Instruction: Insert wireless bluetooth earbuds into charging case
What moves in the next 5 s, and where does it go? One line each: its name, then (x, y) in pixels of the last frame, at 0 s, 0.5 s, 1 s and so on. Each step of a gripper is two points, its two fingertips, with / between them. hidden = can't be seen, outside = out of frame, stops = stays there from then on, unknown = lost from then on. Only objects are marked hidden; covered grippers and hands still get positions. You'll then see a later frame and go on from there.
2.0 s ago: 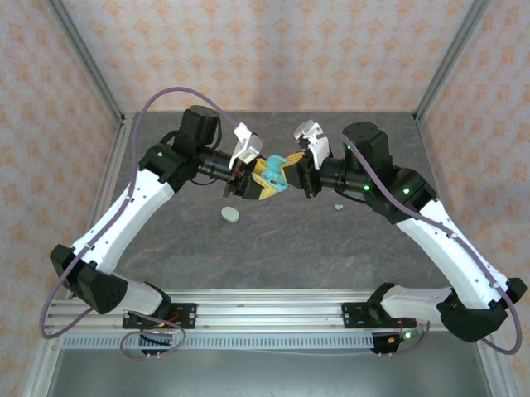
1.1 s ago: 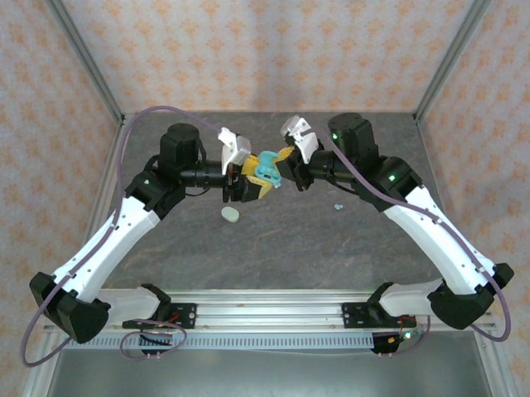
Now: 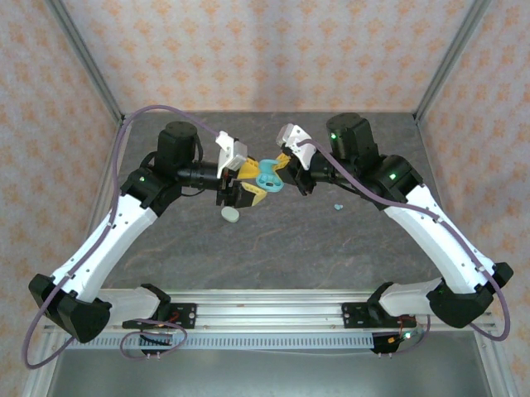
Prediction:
blue charging case: (269, 176) (268, 176) (268, 176) (263, 176) (252, 177) (247, 181) (244, 184) (242, 187) (240, 189) (239, 189) (246, 186)
robot's left gripper: (265, 174)/(266, 194) (268, 175)/(269, 193) (268, 179)/(269, 190) (261, 179)/(262, 188) (249, 183)/(251, 191) (245, 186)/(247, 194) (242, 189)/(245, 197) (239, 193)/(242, 201) (238, 195)/(241, 203) (235, 194)/(239, 203) (241, 190)/(244, 199)
robot's right gripper: (271, 170)/(272, 168) (270, 171)/(271, 168) (268, 174)/(271, 162) (268, 168)/(278, 148) (300, 129)/(317, 125) (283, 169)/(293, 170) (272, 176)/(281, 176) (273, 181)/(281, 181) (274, 185)/(279, 185) (278, 184)/(280, 184) (291, 172)/(292, 171)

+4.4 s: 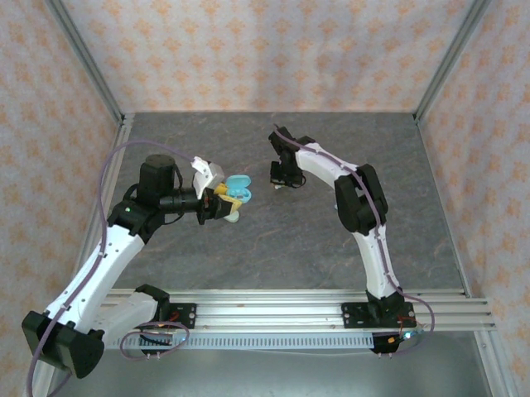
blue charging case: (238, 189) (245, 186) (252, 183) (256, 181) (255, 180) (256, 180) (257, 180) stops
blue earbud: (277, 185) (277, 186) (277, 186) (277, 186) hidden hidden hidden hidden (253, 183) stops
robot's left gripper: (236, 194)/(239, 202) (237, 191)/(241, 199) (253, 188)/(256, 197) (255, 184)/(259, 193) stops
robot's right gripper: (277, 185)/(279, 185) (289, 170)/(290, 170) (297, 177)/(299, 177) (267, 184)/(268, 183) (257, 183)/(259, 182) (253, 184)/(256, 183) (249, 187)/(259, 182) (249, 186)/(259, 182) (274, 168)/(286, 164) (330, 193)/(341, 194) (331, 210)/(338, 208)

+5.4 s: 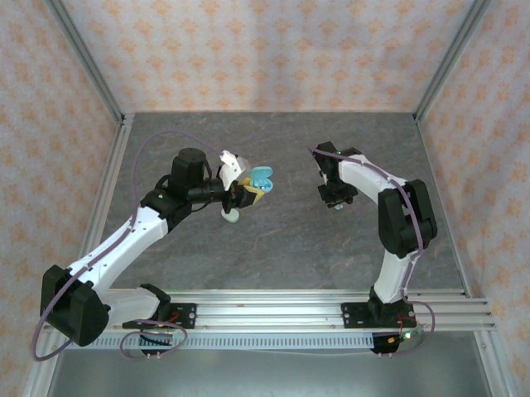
blue earbud: (338, 207) (338, 207) (338, 207) hidden hidden hidden (270, 184) stops
robot's right gripper: (332, 206)/(339, 202) (332, 211)/(339, 206) (333, 209)/(337, 206) (330, 202)/(333, 201) (313, 186)/(316, 185) (288, 184)/(290, 183) (272, 185)/(273, 184) (270, 185)/(272, 184) (267, 186)/(271, 183) (267, 183)/(274, 179) (276, 170)/(287, 165)

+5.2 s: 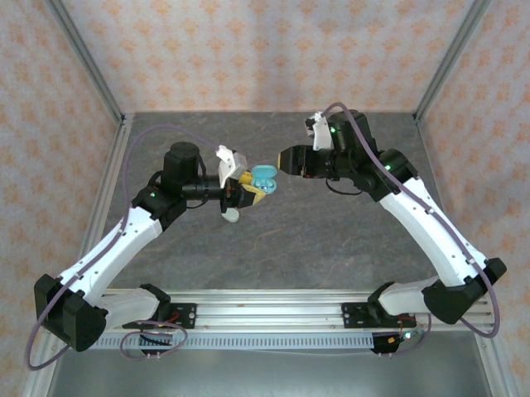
blue charging case: (263, 179) (264, 180) (265, 178) (266, 170) (265, 166) (263, 169) (265, 178) (267, 188) (268, 195) stops
robot's left gripper: (261, 184)/(264, 192) (263, 184)/(265, 193) (264, 179)/(266, 187) (266, 170)/(269, 177) (266, 166)/(270, 175) (259, 172)/(266, 190) (225, 171)/(246, 198) (200, 179)/(227, 200) (193, 184)/(221, 201) (191, 183)/(220, 200) (182, 176)/(212, 190)
robot's right gripper: (277, 165)/(289, 162) (272, 168)/(284, 165) (272, 176)/(283, 176) (267, 168)/(275, 171) (268, 167)/(271, 169) (268, 166)/(271, 169) (276, 172)/(280, 175) (270, 192)/(275, 194) (267, 193)/(274, 196) (273, 189)/(285, 191) (306, 168)/(334, 165)

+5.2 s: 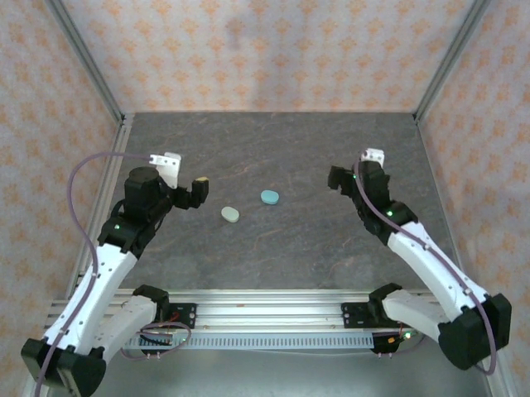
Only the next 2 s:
robot's left gripper: (170, 171)/(202, 180) (146, 205)/(178, 200) (147, 204)/(177, 198) (159, 185)/(188, 184) (161, 184)/(190, 183)
robot's right gripper: (335, 173)/(369, 171) (363, 202)/(395, 205) (365, 191)/(395, 195) (364, 179)/(394, 184) (364, 180)/(393, 185)

